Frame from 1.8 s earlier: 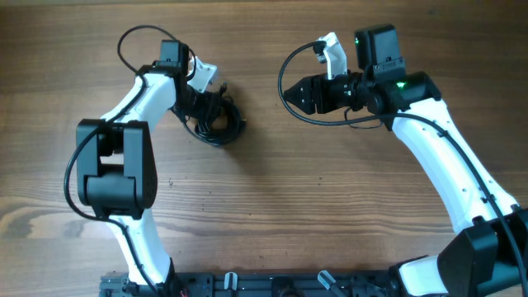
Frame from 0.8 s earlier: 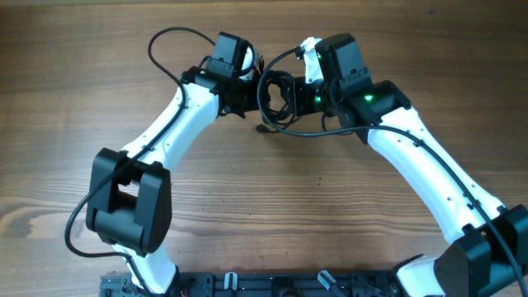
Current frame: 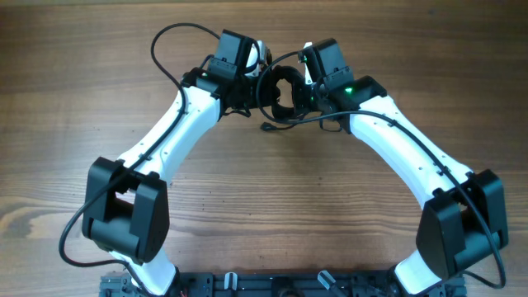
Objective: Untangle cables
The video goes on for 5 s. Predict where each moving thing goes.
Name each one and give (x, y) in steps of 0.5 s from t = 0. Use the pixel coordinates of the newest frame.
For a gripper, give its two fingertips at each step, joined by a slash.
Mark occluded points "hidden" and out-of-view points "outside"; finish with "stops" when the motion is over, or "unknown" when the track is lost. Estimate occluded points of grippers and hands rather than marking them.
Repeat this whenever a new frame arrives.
black cable bundle: (285, 95) (288, 97) (304, 92) (309, 91) (299, 85) (293, 86) (293, 86) (297, 88) (294, 89) (303, 89) (297, 83)
robot's left gripper: (277, 93)/(278, 93) (285, 96)/(286, 95) (288, 90)/(290, 90) (290, 90)/(292, 90) (278, 85)/(279, 85) (273, 85)/(274, 85) (273, 85)/(274, 85) (278, 88)/(280, 87) (277, 87)/(278, 87) (285, 89)/(286, 89) (270, 82)/(272, 81)
robot's right gripper: (302, 91)/(305, 90) (304, 91)/(305, 91) (319, 81)/(320, 81) (318, 84)/(319, 84) (333, 84)/(334, 84) (336, 86)/(352, 90) (322, 82)/(339, 80) (312, 84)/(325, 82) (309, 87)/(310, 87) (314, 91)/(315, 91) (362, 82)/(362, 83)

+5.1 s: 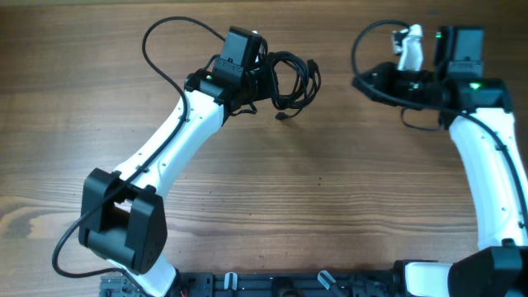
black cable bundle: (295, 82) (306, 80) (307, 80) (307, 80) (308, 78) (309, 76) (312, 66) (314, 63) (316, 60) stops
robot's left gripper: (271, 81)/(272, 81) (286, 79)/(287, 79) (286, 79)/(287, 79) (286, 79)/(287, 79) (287, 77)/(288, 77) (288, 74)/(289, 74) (291, 64)/(292, 64) (295, 57)/(296, 57) (298, 57)/(299, 57) (303, 60)/(304, 60) (303, 60)/(304, 60)
robot's right gripper: (353, 81)/(357, 82) (338, 80)/(354, 84) (334, 83)/(354, 91) (332, 80)/(356, 91) (331, 77)/(356, 91) (332, 77)/(356, 91) (332, 71)/(355, 85) (338, 68)/(357, 79) (344, 68)/(362, 78) (341, 68)/(359, 80) (335, 69)/(355, 83)

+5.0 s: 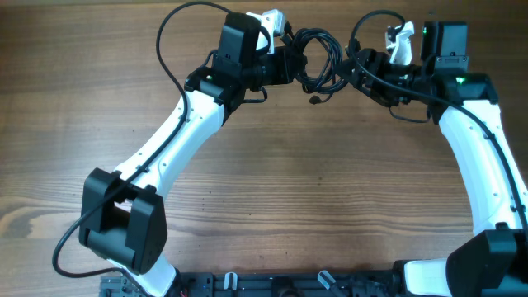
black cable bundle: (318, 63) (318, 61) (318, 59) (318, 58) (316, 59) (332, 37) (335, 20) (321, 22) (317, 34) (323, 46) (330, 59)
robot's left gripper: (303, 60)/(304, 60) (303, 60)/(304, 60) (302, 60)/(303, 59) (301, 57)/(302, 57) (301, 57)/(302, 57) (317, 37)/(318, 36) (324, 14)/(324, 13) (306, 14)/(306, 13) (298, 39)/(298, 39) (288, 25)/(289, 24) (285, 26)/(286, 26)
robot's right gripper: (335, 69)/(355, 83) (336, 64)/(356, 81) (338, 60)/(358, 78) (338, 47)/(353, 63) (338, 59)/(348, 71) (338, 65)/(338, 66) (330, 47)/(330, 48) (315, 55)/(315, 55) (341, 61)/(341, 61) (355, 70)/(358, 74) (366, 62)/(376, 64)

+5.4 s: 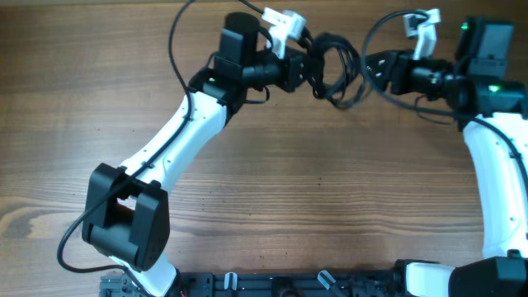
black cable bundle: (336, 69) (335, 80) (334, 90) (333, 89) (331, 91) (330, 94) (329, 97) (328, 97) (328, 97) (332, 88) (336, 83)
robot's left gripper: (321, 65)/(322, 65) (319, 81)/(320, 81) (314, 81)/(322, 85) (289, 75)/(307, 80) (284, 35)/(303, 39) (304, 19)/(307, 19) (308, 23)/(308, 23) (316, 32)/(316, 32) (324, 48)/(324, 48) (330, 64)/(330, 64) (325, 63)/(331, 63)
robot's right gripper: (351, 64)/(366, 62) (336, 83)/(356, 79) (340, 80)/(341, 79) (341, 77)/(343, 77) (341, 78)/(343, 79) (341, 84)/(342, 84) (337, 87)/(338, 87) (336, 87)/(338, 87) (336, 86)/(338, 87) (333, 77)/(334, 77) (343, 67)/(344, 67)

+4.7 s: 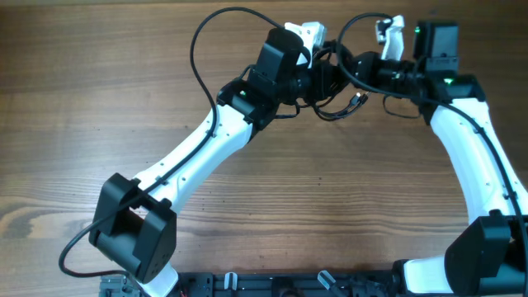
black cable bundle: (335, 83) (337, 83) (333, 83) (324, 84) (323, 85) (323, 87) (326, 87) (318, 82) (310, 77) (308, 73) (314, 68)
robot's left gripper: (338, 72)/(339, 72) (324, 62)/(331, 63) (288, 53)/(312, 57) (261, 53)/(286, 54) (282, 67)/(301, 70) (282, 66)/(298, 70) (291, 71)/(307, 75) (306, 70)/(316, 74) (307, 65)/(308, 65) (277, 64)/(277, 63) (296, 73)/(295, 73)
robot's right gripper: (340, 67)/(341, 67) (343, 69)/(343, 70) (342, 70)/(343, 70) (335, 74)/(335, 73) (336, 74)/(336, 73) (337, 74)/(338, 74) (338, 74)/(339, 74) (339, 75)/(339, 75) (338, 77)/(344, 79) (336, 84)/(348, 88) (315, 81)/(331, 83)

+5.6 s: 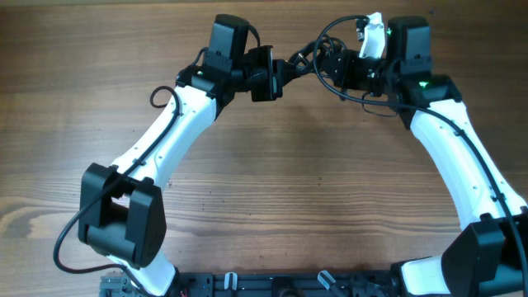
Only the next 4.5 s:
black cable bundle: (322, 63) (322, 90) (325, 108) (332, 88) (308, 98) (300, 86) (310, 84) (309, 81) (312, 81) (316, 82)
robot's left gripper: (300, 74)/(300, 74) (290, 90)/(290, 90) (280, 95)/(280, 94) (284, 86)/(284, 85) (265, 73)/(265, 73) (304, 41)/(305, 41) (294, 43)/(294, 42) (293, 42)/(293, 42) (293, 42)/(293, 42) (303, 49)/(303, 49)
robot's right gripper: (323, 63)/(325, 64) (327, 98)/(328, 98) (323, 125)/(324, 125) (355, 75)/(355, 75) (363, 83)/(363, 84) (361, 74)/(378, 78) (334, 81)/(349, 86) (332, 90)/(340, 93) (328, 87)/(330, 87) (363, 85)/(363, 85)

